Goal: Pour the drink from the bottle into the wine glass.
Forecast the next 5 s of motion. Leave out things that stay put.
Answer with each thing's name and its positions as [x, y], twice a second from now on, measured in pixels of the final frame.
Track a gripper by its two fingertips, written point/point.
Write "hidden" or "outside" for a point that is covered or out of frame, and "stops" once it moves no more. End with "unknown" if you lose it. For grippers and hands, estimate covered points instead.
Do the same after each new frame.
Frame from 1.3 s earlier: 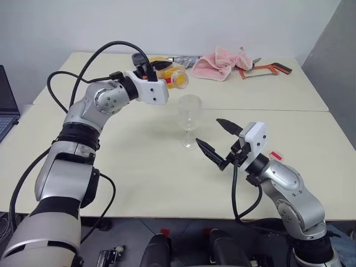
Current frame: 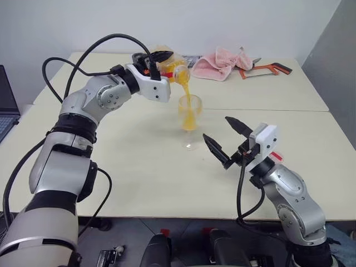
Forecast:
clear juice bottle with red stripe: [168, 63] [168, 61] [168, 60] [169, 62] [169, 59] [170, 58] [171, 59] [168, 67] [132, 85] [107, 114] [106, 114]
left gripper: [174, 52]/[162, 73] [174, 49]/[163, 71] [174, 49]/[163, 71] [175, 51]/[164, 72] [176, 48]/[165, 70] [178, 49]/[166, 70] [179, 49]/[167, 71] [174, 58]/[161, 73] [142, 86]/[119, 82] [115, 111]/[92, 113] [115, 118]/[86, 118]
right gripper: [225, 117]/[202, 133] [221, 126]/[199, 143] [219, 130]/[198, 148] [219, 130]/[198, 148] [219, 129]/[198, 147] [219, 128]/[197, 147] [218, 127]/[197, 146] [215, 127]/[195, 147] [204, 132]/[188, 155] [192, 135]/[179, 160] [197, 140]/[185, 164]

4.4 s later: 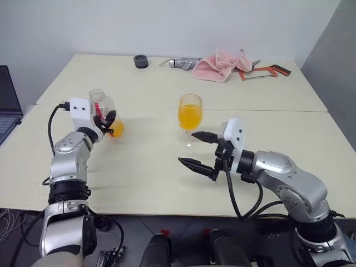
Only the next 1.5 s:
left gripper: [115, 110]/[93, 112] [115, 116]/[87, 117] [115, 123]/[81, 123] [116, 125]/[78, 126]
right gripper: [191, 134]/[178, 159] [196, 139]/[184, 163] [201, 144]/[190, 168] [210, 142]/[196, 166]

